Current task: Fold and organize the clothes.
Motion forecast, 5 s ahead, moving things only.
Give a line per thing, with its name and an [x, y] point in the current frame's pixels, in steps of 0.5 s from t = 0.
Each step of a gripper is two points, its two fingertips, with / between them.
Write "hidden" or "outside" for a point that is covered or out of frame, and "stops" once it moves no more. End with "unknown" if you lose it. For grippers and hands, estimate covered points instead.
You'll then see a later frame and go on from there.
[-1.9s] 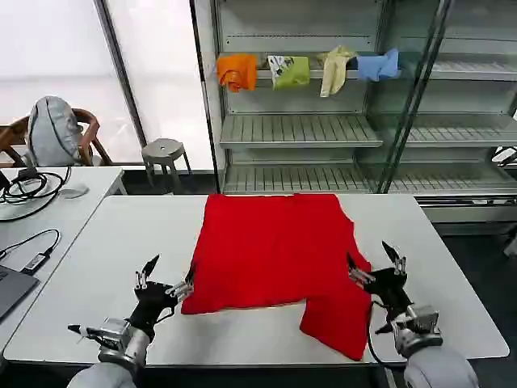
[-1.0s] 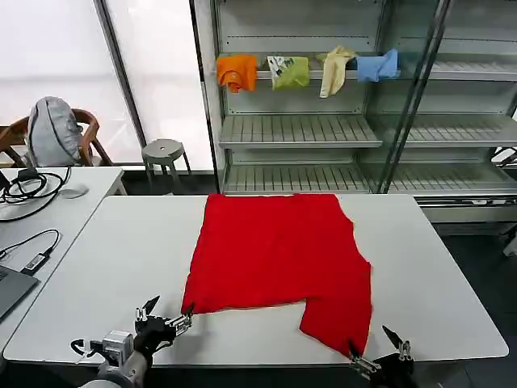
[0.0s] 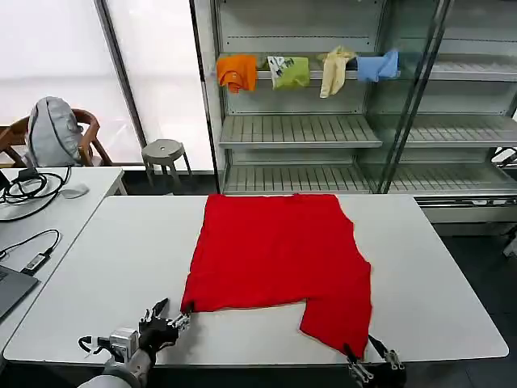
red T-shirt: [283, 260] [282, 259] [280, 254] [278, 244] [277, 240] [276, 236] stops
robot's left gripper: [179, 301]/[180, 301] [182, 300]/[183, 300] [190, 273]/[190, 273] [192, 253]/[192, 253] [196, 245]/[196, 245] [191, 243]/[191, 243] [193, 240]/[193, 240] [195, 238]/[195, 238] [183, 237]/[206, 238] [175, 230]/[199, 231] [179, 248]/[204, 250]
robot's right gripper: [356, 343]/[356, 343] [352, 337]/[352, 337] [353, 289]/[353, 289] [348, 254]/[348, 254] [344, 242]/[344, 242] [343, 235]/[343, 235] [341, 231]/[341, 231] [343, 229]/[343, 229] [332, 234]/[357, 228] [340, 232]/[365, 226] [346, 255]/[372, 248]

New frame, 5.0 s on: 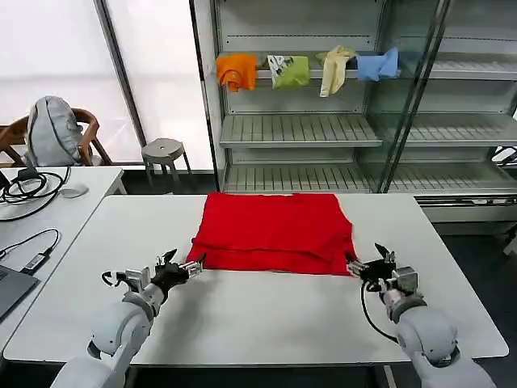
red T-shirt: [275, 234] [275, 234] [275, 234] [276, 248] [271, 274] [270, 285] stops
robot's left gripper: [179, 248]/[204, 250] [191, 260]/[191, 260] [192, 263]/[193, 263] [187, 279]/[188, 279] [170, 310]/[171, 310] [145, 320]/[176, 326] [156, 279]/[187, 288] [164, 239]/[191, 247] [175, 229]/[199, 233] [172, 225]/[195, 228] [184, 229]/[185, 230]
robot's right gripper: [346, 255]/[372, 248] [355, 267]/[355, 267] [354, 271]/[354, 271] [361, 284]/[361, 284] [363, 311]/[363, 311] [348, 327]/[378, 314] [338, 277]/[368, 265] [315, 226]/[341, 218] [308, 203]/[332, 198] [308, 211]/[330, 208] [318, 210]/[318, 210]

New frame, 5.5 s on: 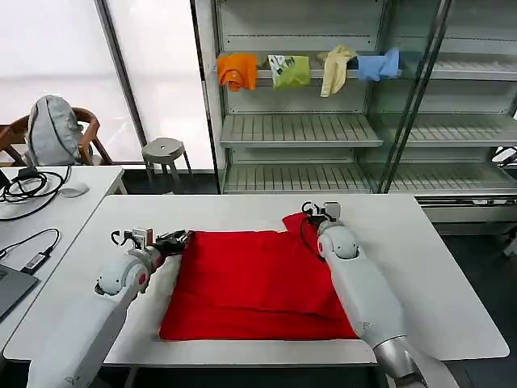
red T-shirt: [270, 285] [270, 285] [270, 285] [271, 287] [271, 295] [271, 299] stops
robot's left gripper: [188, 231]/[189, 231] [191, 228]/[191, 228] [190, 229]/[190, 229] [188, 238]/[188, 238] [185, 248]/[185, 248] [182, 262]/[182, 262] [179, 266]/[179, 266] [180, 269]/[181, 269] [181, 277]/[182, 277] [184, 282]/[185, 282] [168, 271]/[194, 280]
robot's right gripper: [316, 212]/[316, 212] [317, 209]/[317, 209] [320, 207]/[320, 207] [330, 219]/[330, 219] [337, 234]/[337, 234] [344, 245]/[344, 245] [351, 247]/[351, 247] [356, 250]/[356, 250] [356, 263]/[356, 263] [354, 274]/[354, 274] [343, 279]/[372, 272]

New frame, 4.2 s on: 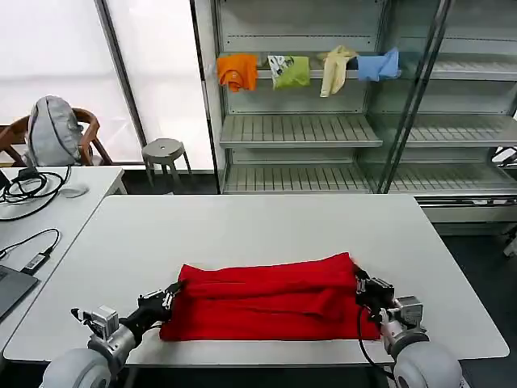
red T-shirt: [272, 302] [272, 302] [272, 302] [272, 302] [272, 302] [264, 302] [253, 301] [241, 298] [229, 295] [240, 297] [242, 296]
robot's left gripper: [183, 280]/[184, 280] [173, 278]/[198, 287] [165, 267]/[191, 274] [163, 279]/[191, 280] [183, 286]/[184, 286] [187, 292]/[188, 292] [175, 289]/[175, 289] [117, 264]/[117, 264] [180, 267]/[181, 268] [246, 267]/[247, 267] [249, 257]/[249, 257]
robot's right gripper: [355, 267]/[355, 267] [340, 280]/[368, 273] [348, 277]/[377, 269] [352, 280]/[383, 274] [355, 283]/[386, 277] [355, 285]/[386, 279] [359, 283]/[391, 277] [360, 284]/[392, 278] [366, 283]/[398, 277] [371, 284]/[404, 278] [370, 283]/[402, 278]

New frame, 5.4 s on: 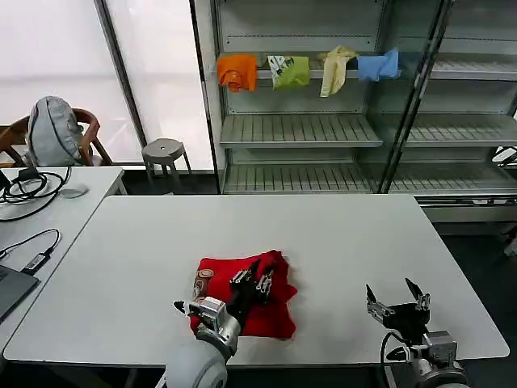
red T-shirt: [244, 297] [244, 297] [244, 297] [243, 297] [243, 297] [243, 297] [240, 294] [219, 294] [133, 277] [149, 274] [206, 280]
robot's left gripper: [251, 257]/[279, 265] [255, 246]/[285, 256] [204, 256]/[234, 260] [182, 280]/[211, 282] [181, 288]/[209, 290] [197, 293]/[197, 293] [203, 295]/[203, 295] [196, 289]/[196, 289] [115, 263]/[116, 263] [127, 246]/[128, 246] [241, 268]/[242, 269]
robot's right gripper: [369, 284]/[402, 278] [366, 280]/[398, 274] [363, 272]/[396, 265] [362, 272]/[396, 266] [359, 271]/[393, 264] [358, 271]/[391, 263] [358, 271]/[391, 263] [357, 270]/[390, 263] [351, 267]/[384, 260] [354, 267]/[387, 260] [361, 266]/[394, 259]

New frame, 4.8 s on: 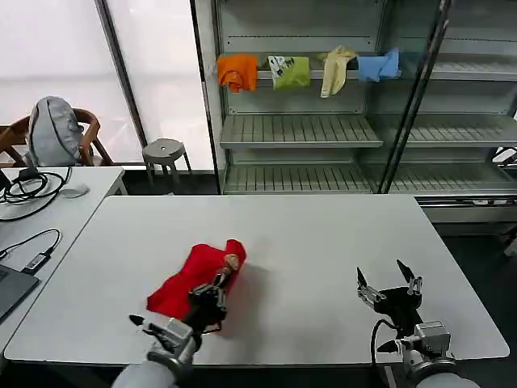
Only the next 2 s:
red T-shirt: [196, 284] [221, 275] [242, 270] [257, 273] [257, 273]
robot's left gripper: [214, 271]/[214, 271] [255, 259]/[256, 259] [257, 246]/[286, 247] [276, 229]/[306, 228] [177, 206]/[208, 210]
robot's right gripper: [359, 267]/[393, 261] [364, 259]/[397, 252] [373, 229]/[407, 222] [386, 214]/[421, 207] [370, 210]/[403, 203]

